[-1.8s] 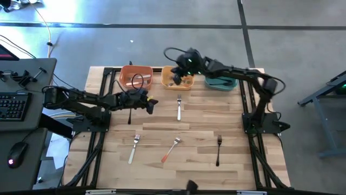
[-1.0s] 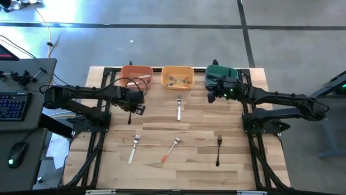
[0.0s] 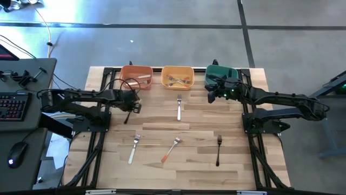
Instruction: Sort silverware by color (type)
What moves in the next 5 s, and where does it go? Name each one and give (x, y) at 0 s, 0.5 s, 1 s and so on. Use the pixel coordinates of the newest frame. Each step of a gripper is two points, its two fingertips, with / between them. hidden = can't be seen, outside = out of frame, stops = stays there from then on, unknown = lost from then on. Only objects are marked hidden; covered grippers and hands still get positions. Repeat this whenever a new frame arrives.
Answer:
dark metal fork: (130, 111) (155, 96) (167, 92) (170, 91) (174, 89) (181, 84) (206, 78) (217, 78) (218, 80) (218, 82) (218, 83)
robot's left gripper: (132, 110)/(132, 110) (158, 89)/(158, 89) (168, 87)/(168, 87) (174, 87)/(174, 87) (174, 88)/(174, 88) (174, 84)/(173, 86) (173, 87)/(173, 90) (173, 90)/(173, 92) (173, 91)/(173, 93) (172, 96)/(172, 98) (169, 102)/(171, 104)
robot's right gripper: (205, 86)/(205, 86) (197, 90)/(197, 90) (181, 94)/(182, 92) (172, 97)/(172, 93) (172, 96)/(172, 96) (177, 87)/(177, 87) (208, 82)/(208, 82) (220, 80)/(220, 80) (221, 79)/(221, 79) (224, 79)/(224, 79) (223, 81)/(224, 79)

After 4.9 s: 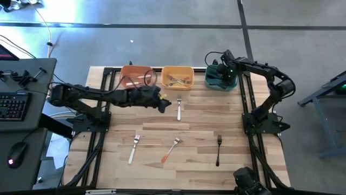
white-handled fork: (179, 107) (179, 107) (179, 107) (178, 108) (174, 109) (166, 115) (159, 103) (142, 86) (138, 82) stops
robot's left gripper: (169, 102)/(171, 103) (173, 104)/(176, 106) (175, 104)/(180, 107) (174, 105)/(178, 108) (171, 112)/(172, 113) (168, 113)/(168, 113) (160, 102)/(160, 102) (137, 77)/(137, 77) (137, 76)/(138, 77) (141, 76)/(141, 76) (155, 105)/(155, 105)
robot's right gripper: (223, 80)/(224, 80) (222, 79)/(225, 76) (226, 69)/(229, 67) (229, 69)/(232, 66) (228, 70)/(231, 67) (226, 69)/(229, 66) (226, 69)/(229, 66) (225, 69)/(228, 67) (220, 74)/(223, 71) (216, 74)/(218, 71) (214, 78)/(216, 75)

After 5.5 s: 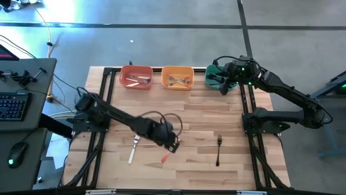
orange-handled fork: (171, 150) (171, 150) (174, 151) (178, 153) (178, 146) (176, 126) (173, 107) (172, 91) (170, 77) (177, 79) (177, 79)
robot's left gripper: (169, 142)/(172, 144) (170, 143)/(175, 146) (172, 141)/(177, 144) (178, 144)/(182, 146) (178, 143)/(183, 145) (180, 138)/(180, 138) (176, 116)/(176, 116) (170, 81)/(170, 81) (176, 73)/(176, 73) (181, 74)/(181, 74) (183, 73)/(183, 75)
robot's right gripper: (214, 78)/(216, 75) (213, 79)/(215, 75) (214, 80)/(216, 77) (214, 81)/(216, 77) (214, 81)/(216, 77) (214, 81)/(216, 77) (214, 80)/(216, 77) (207, 89)/(207, 88) (204, 80)/(204, 80) stops

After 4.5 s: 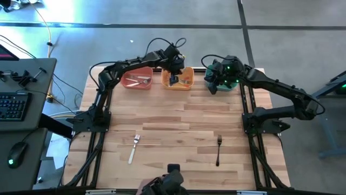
white-handled fork: (134, 149) (134, 149) (134, 149) (134, 149) (134, 149) (134, 149) (134, 149) (135, 149) (139, 143) (143, 120) (139, 97)
robot's left gripper: (181, 74)/(181, 74) (183, 73)/(183, 75) (179, 71)/(180, 72) (173, 78)/(173, 78) (172, 96)/(172, 96) (149, 122)/(149, 122) (134, 143)/(138, 144) (135, 144)/(140, 145) (140, 143)/(140, 144) (146, 114)/(146, 114) (138, 78)/(138, 78)

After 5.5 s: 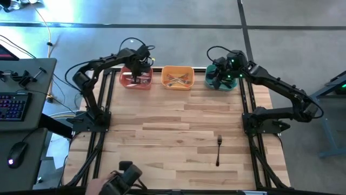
dark metal fork: (218, 150) (218, 150) (218, 150) (218, 150) (218, 150) (218, 150) (218, 150) (218, 150) (210, 147) (202, 141) (195, 134)
robot's left gripper: (138, 74)/(138, 74) (141, 74)/(141, 76) (148, 80)/(149, 80) (153, 99)/(153, 99) (150, 106)/(150, 106) (149, 108)/(149, 108) (149, 108)/(149, 108) (149, 107)/(149, 107) (148, 106)/(148, 106) (148, 104)/(148, 104) (148, 102)/(148, 102)
robot's right gripper: (207, 74)/(207, 74) (205, 77)/(205, 77) (204, 80)/(204, 80) (201, 90)/(201, 89) (215, 118)/(215, 118) (220, 141)/(223, 140) (218, 141)/(224, 141) (215, 142)/(221, 143) (211, 142)/(213, 142) (194, 126)/(194, 126) (195, 102)/(195, 102)

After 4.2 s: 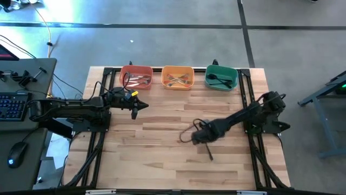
dark metal fork: (207, 145) (200, 138) (193, 131) (189, 128) (189, 128) (188, 127) (185, 124) (200, 98) (223, 77) (221, 81) (220, 80)
robot's left gripper: (148, 106)/(148, 106) (148, 103)/(148, 103) (147, 102)/(147, 102) (147, 105)/(147, 105) (146, 105)/(146, 105) (146, 105)/(146, 105) (147, 105)/(147, 105) (146, 99)/(146, 99) (143, 95)/(143, 95) (140, 89)/(140, 89) (139, 89)/(139, 89)
robot's right gripper: (204, 139)/(205, 139) (196, 110)/(196, 110) (193, 112)/(195, 111) (193, 119)/(197, 117) (190, 118)/(194, 116) (190, 119)/(192, 118) (188, 114)/(189, 114) (207, 86)/(207, 86) (238, 73)/(238, 73) (233, 80)/(233, 80) (231, 80)/(234, 82)

